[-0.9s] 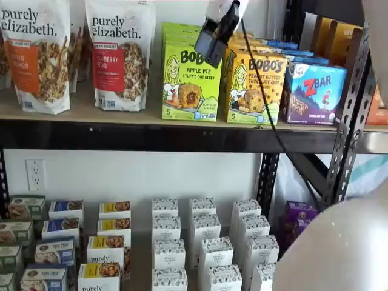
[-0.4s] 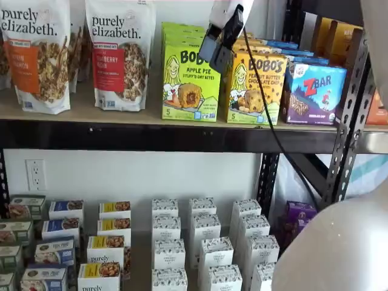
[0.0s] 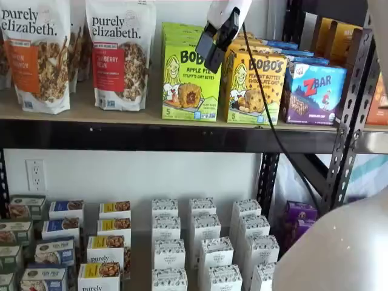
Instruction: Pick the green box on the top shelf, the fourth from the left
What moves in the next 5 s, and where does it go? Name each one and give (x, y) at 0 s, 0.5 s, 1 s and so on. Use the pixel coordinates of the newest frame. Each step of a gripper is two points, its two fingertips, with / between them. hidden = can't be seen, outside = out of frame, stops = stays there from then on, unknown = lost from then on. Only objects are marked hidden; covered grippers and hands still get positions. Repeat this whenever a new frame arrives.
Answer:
robot gripper: (211, 70)/(200, 55) (207, 65)/(198, 47) (201, 58)/(193, 40) (195, 51)/(189, 33) (193, 49)/(188, 31) (192, 49)/(187, 30) (192, 51)/(186, 34) (192, 53)/(185, 37) (192, 57)/(185, 41) (192, 63)/(187, 44) (192, 66)/(188, 46)

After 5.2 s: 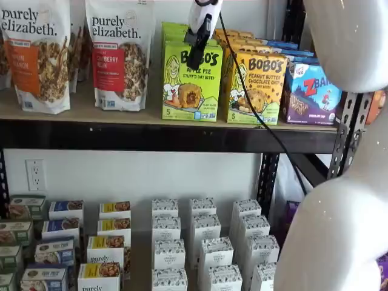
green Bobo's apple pie box: (192, 81) (192, 81) (192, 81) (192, 81) (192, 81) (192, 81) (192, 79) (196, 76) (203, 75) (212, 77) (222, 82)
robot gripper: (192, 67)/(188, 46) (190, 69)/(189, 48) (189, 69)/(190, 49) (188, 69)/(190, 50) (187, 69)/(190, 51) (187, 69)/(190, 50) (188, 67)/(191, 49) (190, 63)/(193, 45) (196, 62)/(199, 43) (204, 62)/(207, 44) (215, 67)/(217, 48)

